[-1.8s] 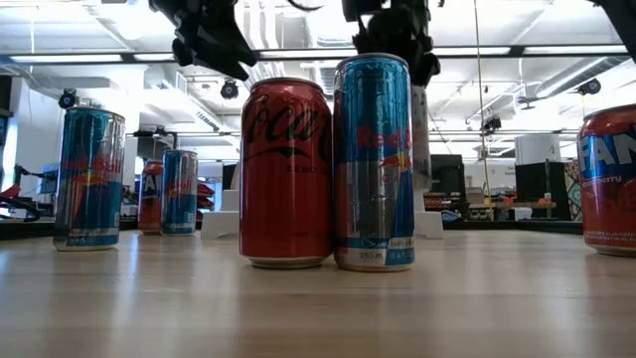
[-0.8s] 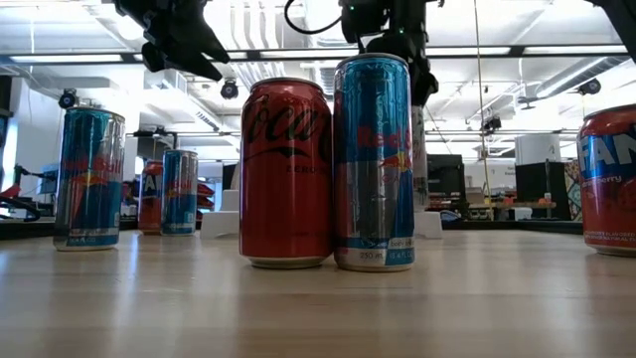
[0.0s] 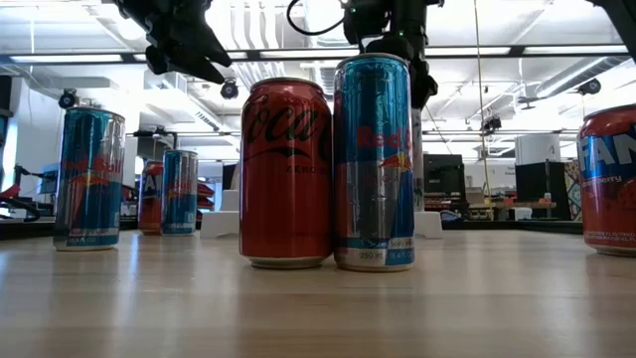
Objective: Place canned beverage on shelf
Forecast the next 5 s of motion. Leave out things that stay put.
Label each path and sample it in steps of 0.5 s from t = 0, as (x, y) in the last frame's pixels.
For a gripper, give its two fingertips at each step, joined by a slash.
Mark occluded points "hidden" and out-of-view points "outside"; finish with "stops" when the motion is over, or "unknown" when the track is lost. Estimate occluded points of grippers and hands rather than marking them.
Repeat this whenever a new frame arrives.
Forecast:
robot's left gripper: (222, 81)/(228, 67) (221, 81)/(228, 67) (226, 56)/(232, 37) (228, 53)/(236, 29) (254, 69)/(265, 47) (277, 65)/(289, 34) (273, 49)/(286, 16) (237, 118)/(253, 103) (261, 133)/(282, 119) (275, 68)/(290, 39) (263, 23)/outside
robot's right gripper: (392, 118)/(405, 126) (391, 97)/(407, 108) (412, 48)/(430, 59) (445, 17)/(464, 35) (525, 21)/(550, 42) outside outside outside outside outside/(616, 18) outside

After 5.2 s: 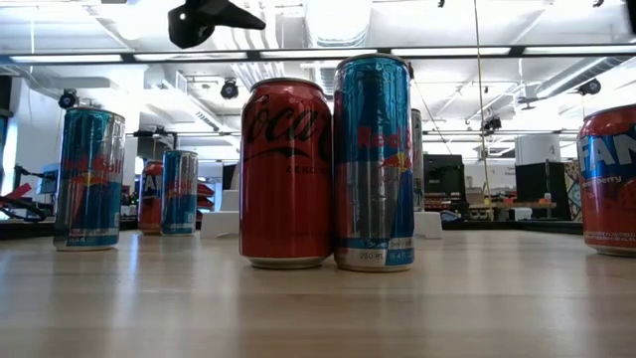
red Fanta can: (622, 180) (624, 180) (626, 180) (559, 121) (475, 48) (355, 71) (349, 103) (345, 98) (333, 76) (335, 68) (343, 54)
robot's left gripper: (262, 26)/outside (251, 9)/outside (244, 15)/outside (245, 18)/outside (238, 20)/outside (206, 27)/(211, 4) (197, 32)/(201, 13) (262, 51)/(267, 30) (313, 63)/(320, 28) (324, 65)/(332, 39) (338, 58)/(340, 30)
robot's right gripper: outside (619, 80)/(628, 100) (614, 136)/(631, 143) (589, 77)/(598, 95) outside/(468, 32) (346, 28)/(356, 55) (341, 68)/(351, 81) (342, 64)/(347, 77) (339, 40)/(342, 54) (341, 28)/(345, 45) (341, 16)/(345, 38)

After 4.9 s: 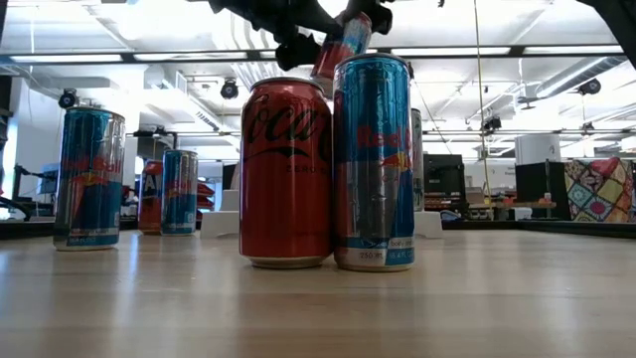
red Fanta can: (341, 56) (345, 52) (346, 53) (347, 72) (348, 97) hidden hidden hidden hidden hidden hidden
robot's left gripper: (336, 59)/(339, 32) (340, 53)/(341, 27) (338, 52)/(339, 29) (334, 49)/(338, 31) (338, 104)/(343, 94) (342, 132)/(348, 125) (338, 138)/(343, 132) (335, 137)/(342, 127) (326, 114)/(333, 98) (278, 87)/(286, 62) (254, 34)/outside
robot's right gripper: (342, 17)/(345, 39) (340, 14)/(344, 37) (339, 14)/(345, 37) outside/(376, 12) outside outside/(416, 1) outside/(418, 6) (396, 2)/(411, 16) (394, 5)/(410, 18) outside/(385, 18) outside/(362, 23)

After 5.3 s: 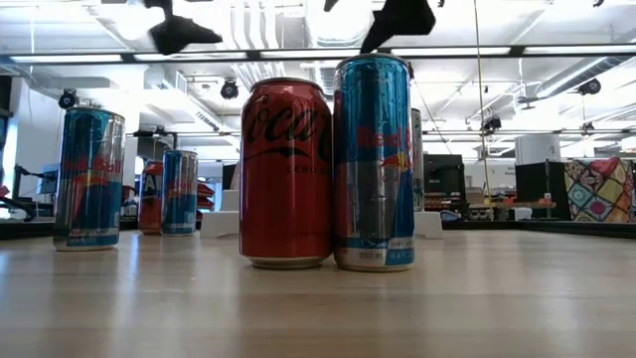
red Fanta can: hidden hidden hidden hidden hidden hidden hidden hidden hidden (4, 171) (102, 68)
robot's left gripper: (220, 41)/outside (108, 34)/outside outside outside outside outside outside outside outside outside outside
robot's right gripper: (326, 9)/(358, 50) outside/(247, 10) outside/(171, 6) outside outside/(189, 6) outside/(121, 23) outside outside outside outside (70, 6)/(120, 50)

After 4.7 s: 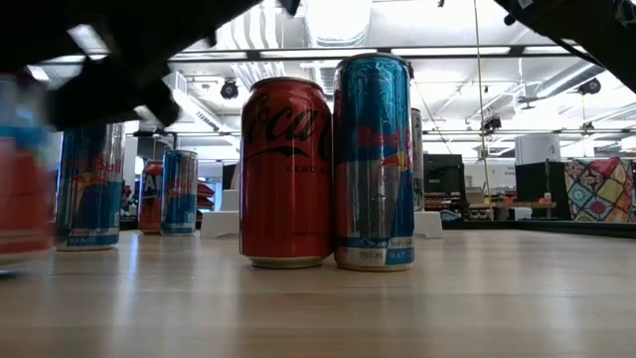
red Fanta can: (4, 171) (167, 0) hidden hidden hidden hidden (286, 0) (312, 55) (314, 116) hidden hidden
robot's left gripper: (24, 30)/outside outside outside outside outside outside outside (314, 64)/(320, 47) (342, 117)/(344, 107) (352, 138)/(354, 130) (350, 157)/(353, 151)
robot's right gripper: outside/(16, 113) outside outside outside outside outside outside outside outside outside outside

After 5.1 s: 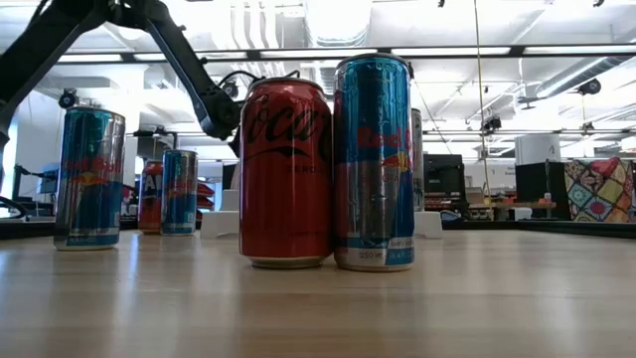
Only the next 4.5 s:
robot's left gripper: (350, 158)/(353, 152) (348, 159)/(352, 151) (344, 161)/(347, 152) (329, 163)/(334, 153) (310, 171)/(311, 161) (317, 173)/(314, 163) (317, 175)/(317, 166) (325, 167)/(324, 158) (319, 175)/(318, 166) (322, 174)/(321, 164)

